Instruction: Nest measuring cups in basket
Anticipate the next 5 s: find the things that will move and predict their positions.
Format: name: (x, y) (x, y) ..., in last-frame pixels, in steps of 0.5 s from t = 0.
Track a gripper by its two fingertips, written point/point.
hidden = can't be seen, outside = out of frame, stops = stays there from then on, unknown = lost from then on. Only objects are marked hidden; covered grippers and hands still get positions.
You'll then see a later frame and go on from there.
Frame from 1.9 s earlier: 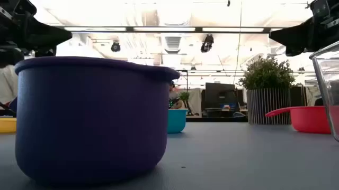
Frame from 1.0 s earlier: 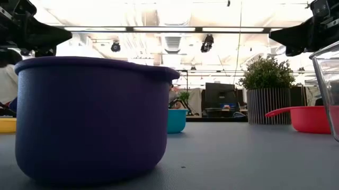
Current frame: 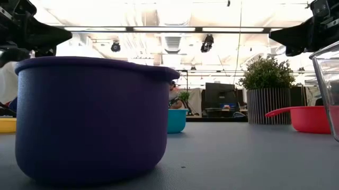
robot's left gripper: (71, 35)/(71, 35) (71, 35)/(71, 35) (71, 35)/(71, 35) (71, 35)/(71, 35) (71, 35)/(71, 35) (71, 35)/(71, 35) (71, 35)/(71, 35) (71, 35)/(71, 35) (71, 35)/(71, 35) (71, 35)/(71, 35) (75, 14)/(75, 14)

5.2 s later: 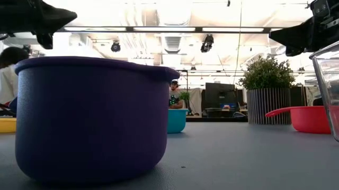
orange measuring cup: hidden hidden hidden hidden hidden hidden (160, 110) (152, 87) (140, 59) (129, 38) (118, 41)
robot's left gripper: (78, 14)/(78, 14) (104, 30)/(104, 30) (142, 53)/(143, 53) (152, 81)/(153, 81) (147, 106)/(148, 108) (146, 113)/(147, 116) (148, 116)/(148, 117) (146, 111)/(146, 111) (135, 71)/(135, 71) (105, 55)/(105, 55) (100, 47)/(100, 47)

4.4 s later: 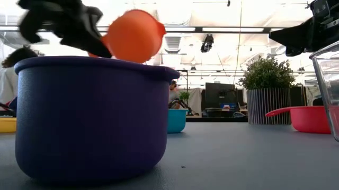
orange measuring cup: (131, 37) (120, 40) (109, 44) (99, 48) (98, 51) (97, 52) (97, 52) (96, 58) (93, 92) (91, 106) (91, 106)
robot's left gripper: (110, 56)/(110, 56) (99, 50)/(99, 50) (97, 59)/(97, 59) (90, 64)/(82, 69) (79, 43)/(49, 48) (86, 33)/(51, 32) outside (90, 17)/(70, 1) (98, 49)/(78, 40) (95, 7)/outside (113, 18)/(110, 18)

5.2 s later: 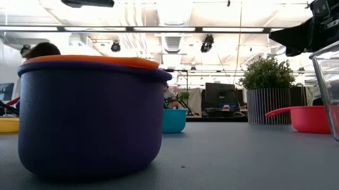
red measuring cup: (311, 119) (311, 119) (311, 119) (311, 119) (311, 119) (311, 119) (311, 119) (311, 119) (301, 108) (251, 53) (187, 11)
robot's left gripper: (113, 4)/(110, 2) (126, 14)/(126, 14) (118, 26)/(118, 26) (120, 30)/(116, 26) (122, 9)/(115, 3) (99, 14)/(92, 8) (98, 12)/(90, 6) (98, 15)/(91, 8) (98, 15)/(91, 8) (98, 16)/(91, 10) (100, 29)/(94, 24)
robot's right gripper: (270, 40)/(270, 40) (270, 40)/(270, 40) (270, 19)/(270, 19) (266, 13)/(266, 14) (261, 51)/(261, 51) (290, 77)/(290, 77) (311, 89)/(313, 90) (319, 104)/(322, 105) (318, 104)/(319, 104) (256, 37)/(256, 37) (181, 2)/(181, 2)

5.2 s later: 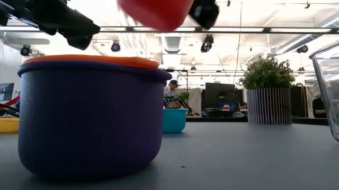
red measuring cup: (154, 1) (112, 15) (86, 64) (87, 92) stops
robot's left gripper: (98, 29)/(92, 25) (97, 30)/(91, 26) (97, 31)/(91, 26) (96, 34)/(90, 29) (100, 31)/(94, 28) (110, 32)/(106, 29) (105, 42)/(100, 38) (98, 59)/(94, 55) (101, 54)/(96, 50) (102, 52)/(97, 48) (103, 49)/(98, 44)
robot's right gripper: (156, 5)/(156, 5) (128, 18)/(128, 18) (124, 15)/(127, 28) (148, 54)/(152, 61) (150, 59)/(152, 65) (138, 51)/(140, 55) (143, 66)/(145, 69) (161, 96)/(163, 98) (162, 101)/(165, 102) (164, 105)/(167, 106) (166, 107)/(168, 107)

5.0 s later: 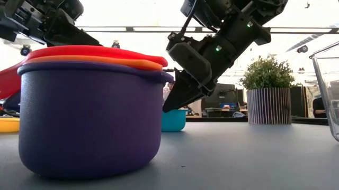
teal measuring cup: (166, 120) (167, 115) (143, 63) (117, 29) (104, 43) (93, 66) (87, 80) stops
robot's left gripper: (103, 49)/(98, 44) (104, 47)/(99, 43) (98, 43)/(93, 38) (94, 41)/(89, 36) (94, 43)/(89, 38) (95, 44)/(90, 39) (64, 29)/(56, 21) outside outside outside outside
robot's right gripper: (166, 107)/(168, 107) (170, 109)/(170, 109) (142, 48)/(142, 48) outside outside outside outside outside outside outside outside

